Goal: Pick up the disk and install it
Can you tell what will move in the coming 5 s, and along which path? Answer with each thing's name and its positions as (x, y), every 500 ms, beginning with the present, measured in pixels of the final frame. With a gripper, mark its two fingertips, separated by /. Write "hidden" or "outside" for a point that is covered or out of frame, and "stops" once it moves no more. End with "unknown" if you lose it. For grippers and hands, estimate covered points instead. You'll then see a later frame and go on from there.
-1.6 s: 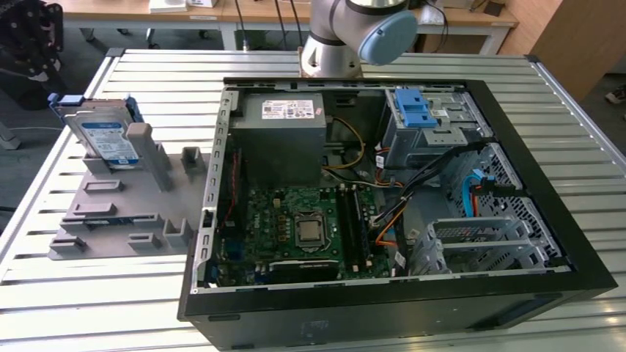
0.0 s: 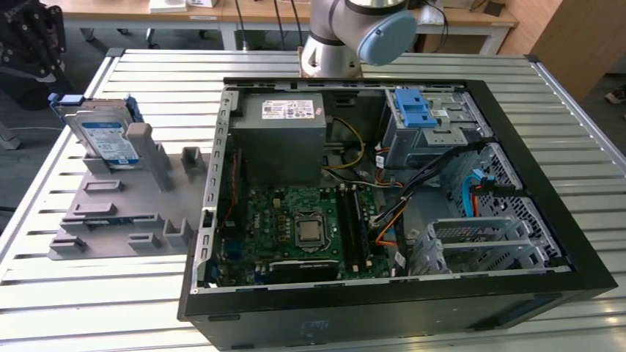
gripper: (64, 93)/(63, 93) (65, 92)/(62, 95) (69, 89)/(60, 102) (76, 84)/(60, 106) (78, 86)/(62, 111) (78, 91)/(63, 116) (79, 94)/(64, 119) (79, 98)/(66, 119) (80, 101)/(68, 122) stops

